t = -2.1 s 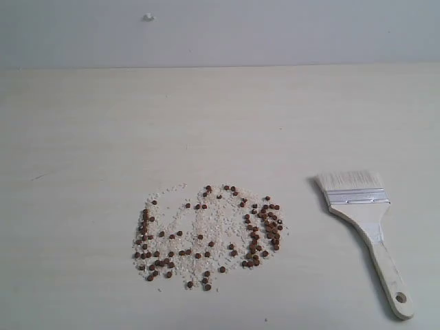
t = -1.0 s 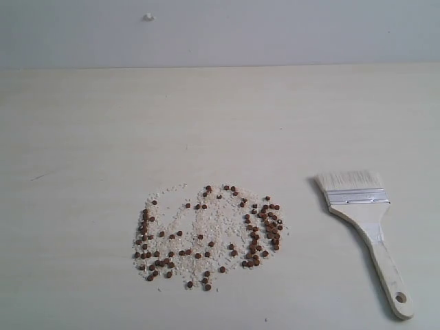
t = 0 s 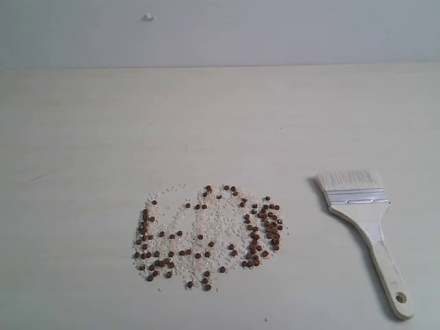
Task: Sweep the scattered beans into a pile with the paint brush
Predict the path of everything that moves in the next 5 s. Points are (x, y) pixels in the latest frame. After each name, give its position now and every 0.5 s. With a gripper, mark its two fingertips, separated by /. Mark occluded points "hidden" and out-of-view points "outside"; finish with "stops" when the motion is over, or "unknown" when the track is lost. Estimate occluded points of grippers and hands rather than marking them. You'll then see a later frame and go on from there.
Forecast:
robot's right gripper: outside outside outside (397, 227)/(397, 227) (372, 244)/(411, 242) (352, 229)/(400, 226) (350, 248)/(396, 246) (352, 246)/(391, 244) (367, 249)/(399, 248) (362, 236)/(392, 236) (364, 236)/(389, 235)

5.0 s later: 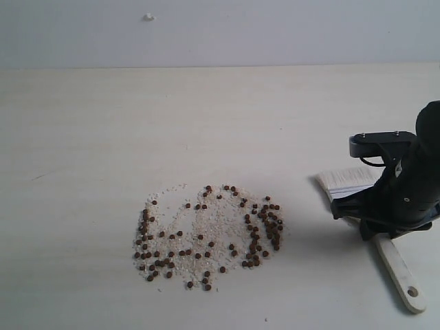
wooden paint brush: (373, 227) (373, 214) (371, 202) (372, 195) (370, 179) (343, 173) (329, 161) (327, 147) stops
robot's left gripper: outside outside outside outside outside outside outside/(1, 89) (160, 105)/(171, 179) (262, 101)/(259, 171) (291, 112)/(284, 176) (296, 127)/(291, 176)
robot's right gripper: (364, 236)/(389, 235) (363, 222)/(389, 222) (359, 208)/(384, 207) (359, 203)/(384, 202) (366, 186)/(392, 185) (325, 183)/(348, 183) (312, 165)/(334, 165) (313, 149)/(335, 148) (312, 154)/(333, 152) stops

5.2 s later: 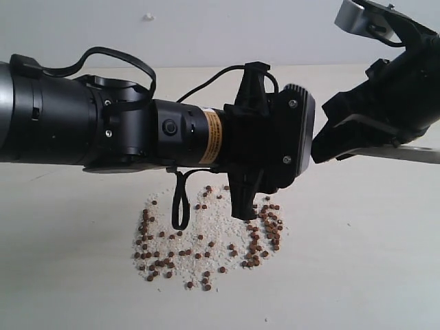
wooden paint brush: (327, 147) (326, 141) (326, 135) (263, 97) (176, 60) (158, 56) (183, 67) (187, 68) (195, 70) stops
robot's left gripper: (303, 123)/(298, 173) (291, 132)/(291, 147) (288, 129)/(288, 142) (232, 105)/(235, 116) (169, 74)/(171, 81) (160, 84)/(161, 89) (194, 92)/(195, 98) (195, 92)/(196, 98) (205, 95)/(206, 101) stops
robot's right gripper: (311, 154)/(332, 152) (311, 153)/(331, 151) (296, 123)/(320, 118) outside outside (195, 13)/outside (188, 37)/(200, 14) (187, 30)/(200, 16) (165, 38)/(179, 25) (168, 37)/(180, 24) (180, 29)/(183, 25)

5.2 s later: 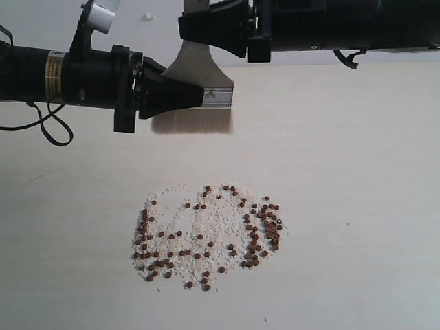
wooden paint brush: (195, 67) (244, 44) (293, 20) (335, 26) (347, 40) (368, 56) (395, 79) (368, 119) (370, 102) (397, 113) (338, 181)
robot's left gripper: (205, 92)/(206, 98) (177, 57)/(186, 80) (128, 55)/(128, 56) outside outside outside outside stops
robot's right gripper: (180, 29)/(183, 24) outside outside outside outside outside (400, 31)/(413, 27) (352, 97)/(364, 91) (343, 78)/(356, 73) (394, 80)/(407, 77) (316, 141)/(328, 137)

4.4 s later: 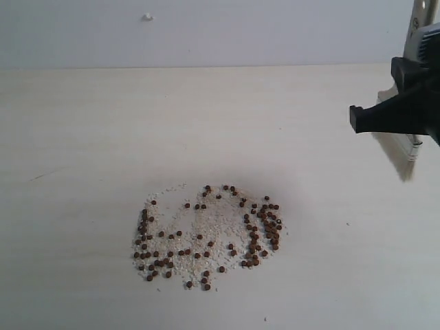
wooden paint brush: (409, 96) (347, 180) (300, 186) (262, 184) (238, 170) (213, 164) (184, 186) (155, 209) (136, 227) (154, 227) (169, 206)
robot's right gripper: (397, 65)/(411, 62) (329, 140)/(341, 136) (296, 149)/(307, 146) (260, 152)/(270, 150) (218, 142)/(227, 140) (222, 120)/(232, 116) (197, 116)/(208, 111) (99, 199)/(110, 193) (120, 194)/(131, 191) (138, 199)/(149, 196) (170, 181)/(180, 177)

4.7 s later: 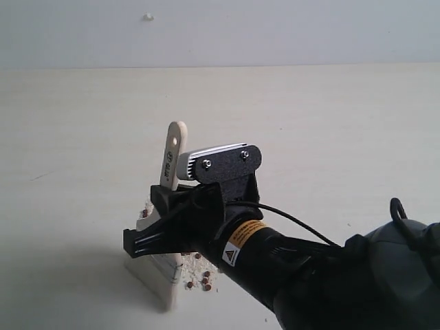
wooden paint brush: (162, 227) (174, 192) (172, 175) (137, 201) (151, 189) (178, 174) (178, 164) (160, 145) (171, 148) (182, 151) (159, 137)
brown beans and white grains: (204, 234) (208, 233) (212, 232) (212, 232) (217, 232) (224, 232) stops
robot's right gripper: (154, 192)/(164, 190) (170, 166)/(180, 162) (152, 130)/(163, 127) (105, 166)/(115, 166) (145, 157)/(155, 157) (182, 143)/(192, 143) (168, 132)/(178, 132) (156, 120)/(167, 122) (160, 125)/(170, 127) (192, 128)/(202, 129) (140, 112)/(151, 107)

